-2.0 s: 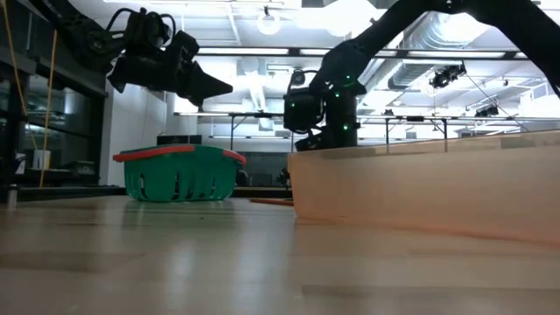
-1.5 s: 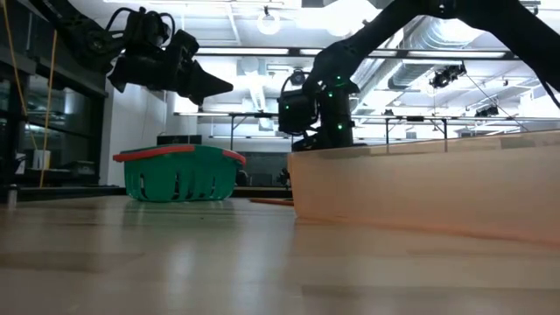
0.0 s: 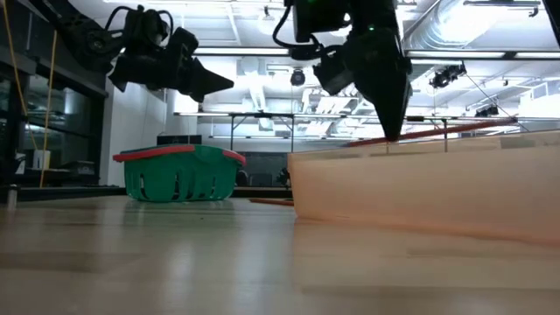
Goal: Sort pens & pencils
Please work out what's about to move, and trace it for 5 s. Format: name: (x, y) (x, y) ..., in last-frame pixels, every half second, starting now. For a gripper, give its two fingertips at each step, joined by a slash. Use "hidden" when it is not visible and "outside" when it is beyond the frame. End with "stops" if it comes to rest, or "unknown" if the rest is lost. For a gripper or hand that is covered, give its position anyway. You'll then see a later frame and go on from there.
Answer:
robot's left gripper: (233, 84)/(233, 84) (234, 79)/(234, 79) (234, 80)/(234, 80) (233, 86)/(233, 86) (226, 81)/(225, 81) (216, 78)/(216, 78) (216, 79)/(216, 79) (207, 83)/(207, 83) stops
robot's right gripper: (397, 140)/(397, 140) (407, 183)/(407, 183) (412, 166)/(417, 171) (321, 121)/(328, 126) (319, 132)/(325, 136) (297, 131)/(303, 135) (272, 171)/(278, 172) (273, 184)/(279, 186) (285, 195)/(292, 195) (290, 204)/(297, 203) (293, 210)/(294, 209)

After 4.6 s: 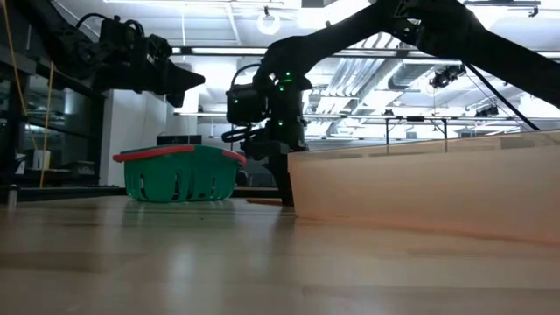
red pencil: (297, 203) (294, 203) (292, 196) (293, 174) (293, 141) (292, 103) (299, 83) (370, 90) (449, 130) hidden hidden
robot's right gripper: (290, 204)/(296, 203) (296, 216)/(297, 215) (293, 202)/(293, 202) (293, 173)/(293, 173) (292, 134)/(292, 134) (304, 94)/(304, 94) (308, 82)/(309, 82) (376, 92)/(376, 92) (451, 135)/(451, 135) (447, 196)/(448, 196) (438, 192)/(443, 193)

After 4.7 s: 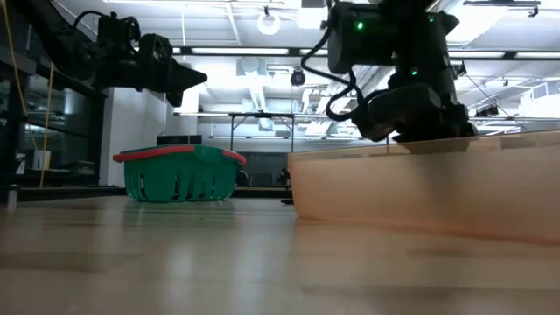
robot's left gripper: (207, 78)/(207, 77) (207, 78)/(207, 78) (207, 80)/(207, 80) (206, 83)/(206, 83) (205, 87)/(205, 87) (205, 87)/(205, 86) (205, 87)/(205, 86) (205, 87)/(205, 86) (211, 86)/(211, 85) (231, 82)/(230, 79) (237, 91)/(238, 82)
robot's right gripper: (443, 201)/(446, 201) (434, 180)/(439, 182) (397, 123)/(402, 126) (414, 133)/(419, 133) (419, 160)/(424, 159) (442, 199)/(449, 198) (440, 209)/(448, 208) (441, 207)/(441, 207) (400, 181)/(400, 181) (315, 126)/(316, 127) (282, 89)/(282, 89)

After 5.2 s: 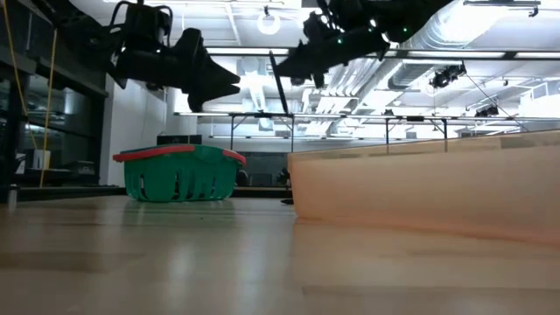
black pen: (278, 82) (265, 59) (261, 51) (255, 59) (250, 67) (237, 80) (199, 127) (180, 144) hidden hidden hidden
robot's left gripper: (240, 89)/(241, 81) (264, 79)/(263, 70) (272, 68)/(271, 61) (272, 70)/(272, 68) (271, 76)/(271, 74) (240, 102)/(241, 101) (191, 145)/(192, 145) (166, 162)/(169, 163) (163, 172)/(165, 173) (153, 181)/(154, 182) (151, 183)/(154, 185)
robot's right gripper: (274, 72)/(274, 72) (262, 48)/(262, 48) (259, 36)/(259, 36) (259, 37)/(259, 39) (262, 50)/(264, 58) (292, 95)/(297, 102) stops

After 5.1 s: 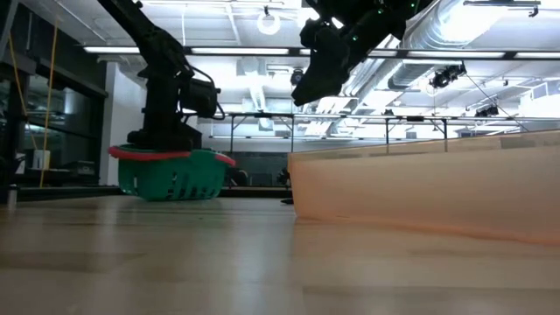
black pen: (318, 201) (318, 201) (318, 201) (318, 201) (318, 201) (318, 201) (318, 201) (311, 170) (293, 118) (274, 72) (275, 39)
robot's left gripper: (150, 183)/(154, 185) (153, 172)/(158, 174) (184, 124)/(188, 125) (241, 107)/(244, 104) (252, 115)/(254, 111) (254, 117)/(255, 112) (255, 114)/(255, 109) (254, 115)/(255, 110) (259, 108)/(259, 103) (268, 94)/(269, 86) (283, 80)/(284, 70)
robot's right gripper: (294, 98)/(295, 104) (294, 98)/(296, 104) (311, 117)/(314, 121) (322, 153)/(324, 156) (326, 191)/(326, 192) (326, 203)/(324, 202) (333, 204)/(332, 204) (333, 189)/(333, 189) (302, 121)/(301, 121) (276, 76)/(276, 76) (273, 45)/(273, 45)

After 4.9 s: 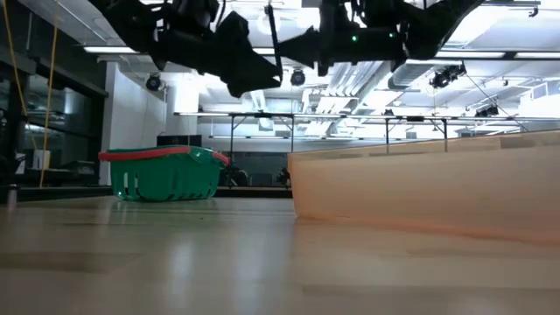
black pen: (276, 44) (273, 32) (273, 38) (272, 48) (241, 73) (193, 122) (173, 145) hidden hidden hidden hidden
robot's left gripper: (281, 84)/(281, 74) (286, 65)/(287, 58) (287, 63)/(287, 61) (284, 75)/(284, 73) (241, 100)/(242, 100) (188, 137)/(191, 138) (163, 170)/(164, 170) (162, 169)/(164, 169) (197, 126)/(201, 125) (232, 110)/(235, 108) (235, 113)/(237, 111)
robot's right gripper: (274, 49)/(274, 50) (272, 40)/(272, 40) (272, 42)/(272, 43) (283, 46)/(285, 54) (315, 72)/(319, 77) (314, 71)/(319, 76) (313, 68)/(317, 73) (311, 65)/(315, 69) (339, 108)/(343, 111) (376, 139)/(383, 143) (398, 148)/(405, 151)

